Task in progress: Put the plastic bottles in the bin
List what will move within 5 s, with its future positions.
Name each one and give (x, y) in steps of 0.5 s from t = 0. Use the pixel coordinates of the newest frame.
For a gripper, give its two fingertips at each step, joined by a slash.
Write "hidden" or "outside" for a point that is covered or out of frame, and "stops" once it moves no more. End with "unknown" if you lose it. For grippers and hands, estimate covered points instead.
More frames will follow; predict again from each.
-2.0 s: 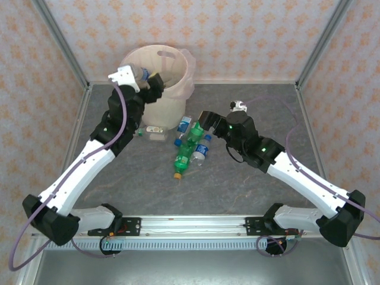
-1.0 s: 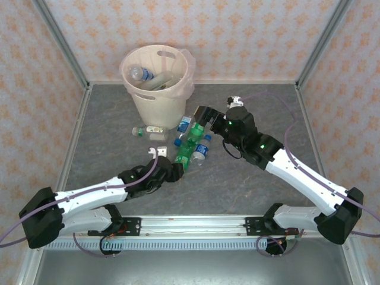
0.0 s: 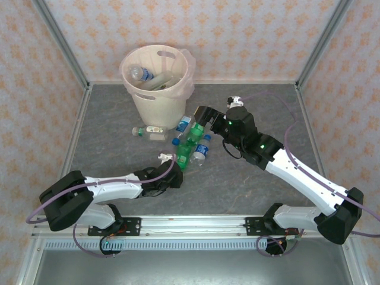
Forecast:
green bottle with orange cap: (183, 156) (177, 144) (165, 97) (155, 58) (156, 54) (161, 75) (161, 80) stops
robot's left gripper: (175, 175)/(180, 175) (172, 163)/(177, 163) (165, 122)/(170, 121) (159, 76)/(163, 74) (161, 72)/(164, 68) (160, 70)/(170, 57) (144, 63)/(158, 46) (118, 96)/(135, 81) (109, 145)/(119, 130) (123, 143)/(125, 132) (132, 141)/(132, 131)
robot's right gripper: (199, 110)/(217, 118) (199, 110)/(217, 117) (198, 108)/(216, 115) (202, 105)/(219, 113) (207, 104)/(224, 112) (209, 104)/(226, 112) (205, 106)/(223, 114) (199, 108)/(216, 115) (194, 106)/(212, 113) (192, 108)/(210, 115) (191, 110)/(209, 117)

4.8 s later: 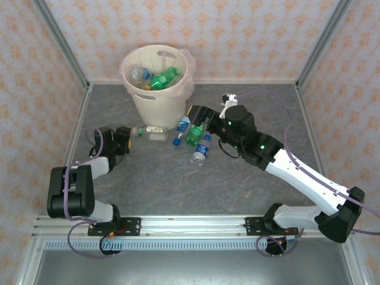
clear square bottle with green neck: (151, 133) (151, 133) (152, 133) (152, 134) (148, 131) (139, 123) (137, 100) (142, 71) (158, 72) (159, 81) (154, 86)
robot's left gripper: (129, 141)/(130, 130) (133, 136)/(133, 126) (136, 134)/(138, 125) (137, 133)/(140, 122) (134, 133)/(136, 126) (118, 119)/(119, 112) (104, 98)/(105, 89) (117, 64)/(119, 56) (137, 59)/(141, 50) (130, 56)/(140, 41) (118, 71)/(133, 55)
robot's right gripper: (191, 109)/(209, 116) (193, 110)/(211, 117) (198, 109)/(216, 116) (201, 110)/(219, 117) (203, 110)/(221, 118) (195, 112)/(213, 119) (190, 109)/(208, 116) (196, 110)/(214, 116) (200, 110)/(217, 117) (200, 111)/(217, 118) (195, 114)/(213, 122)

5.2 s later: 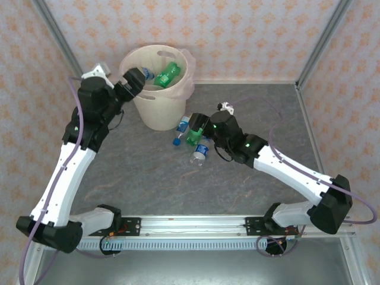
clear Pepsi bottle with blue cap: (201, 150) (201, 150) (200, 150) (202, 151) (208, 151) (209, 123) (195, 77) (172, 49) (161, 62) (155, 65) (154, 65)
robot's left gripper: (123, 86)/(139, 72) (140, 118)/(160, 110) (139, 122)/(161, 115) (133, 122)/(156, 114) (132, 122)/(155, 114) (125, 118)/(148, 108) (105, 118)/(128, 106) (96, 123)/(119, 110) (95, 133)/(118, 120) (93, 136)/(116, 122) (118, 133)/(140, 124)
robot's right gripper: (194, 118)/(213, 125) (200, 131)/(215, 137) (201, 141)/(215, 147) (199, 146)/(212, 152) (202, 147)/(212, 152) (207, 119)/(217, 124) (194, 59)/(204, 65) (166, 38)/(177, 43) (155, 45)/(168, 51) (149, 46)/(167, 53) (175, 45)/(196, 53)

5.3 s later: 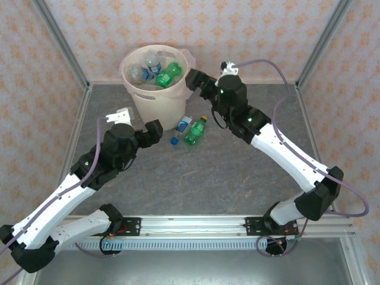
green bottle with orange cap: (195, 131) (195, 131) (197, 131) (198, 132) (200, 131) (205, 113) (207, 77) (183, 62) (165, 70) (164, 75) (164, 75)
robot's left gripper: (134, 128)/(156, 122) (134, 126)/(156, 120) (122, 125)/(144, 118) (119, 126)/(141, 119) (119, 126)/(142, 119) (113, 121)/(136, 113) (113, 115)/(138, 107) (110, 113)/(135, 105) (107, 113)/(132, 105) (125, 116)/(150, 112) (153, 133)/(169, 134)
robot's right gripper: (192, 72)/(212, 80) (194, 109)/(210, 119) (195, 124)/(207, 133) (193, 126)/(203, 134) (194, 129)/(203, 135) (200, 116)/(210, 122) (202, 74)/(213, 81) (167, 53)/(179, 59) (155, 54)/(175, 63) (166, 54)/(188, 63) (207, 83)/(229, 92)

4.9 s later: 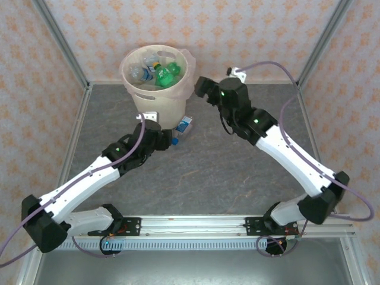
green bottle with orange cap: (164, 75) (164, 75) (164, 75) (164, 75) (164, 75) (164, 75) (164, 76) (165, 76) (167, 76) (169, 74) (173, 71)
clear rectangular bottle with blue cap: (182, 129) (182, 129) (182, 129) (185, 125) (189, 119) (193, 113) (180, 97) (162, 78) (152, 70) (153, 72) (155, 72)
robot's left gripper: (151, 131)/(167, 131) (162, 140)/(176, 142) (166, 146)/(179, 149) (172, 141)/(182, 145) (176, 140)/(181, 142) (186, 134)/(191, 136) (177, 106)/(183, 107) (143, 74)/(149, 72) (142, 80)/(159, 69) (140, 66)/(155, 56) (152, 68)/(165, 60)
robot's right gripper: (202, 80)/(225, 89) (234, 98)/(256, 108) (238, 98)/(260, 109) (238, 99)/(260, 110) (237, 102)/(258, 113) (235, 102)/(256, 112) (230, 102)/(251, 112) (231, 105)/(251, 115) (234, 105)/(254, 116) (233, 105)/(253, 116) (231, 106)/(251, 116)

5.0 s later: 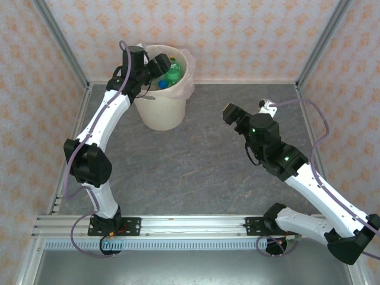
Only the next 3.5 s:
robot's left gripper: (152, 69)/(165, 60) (134, 53)/(152, 41) (103, 124)/(124, 115) (97, 153)/(118, 143) (100, 147)/(121, 139) (102, 138)/(122, 131) (104, 134)/(125, 129) (103, 135)/(124, 129)
robot's right gripper: (231, 106)/(251, 116) (231, 106)/(251, 117) (241, 121)/(263, 130) (258, 138)/(279, 147) (260, 138)/(281, 145) (252, 130)/(273, 134) (257, 131)/(277, 135) (257, 130)/(277, 135)

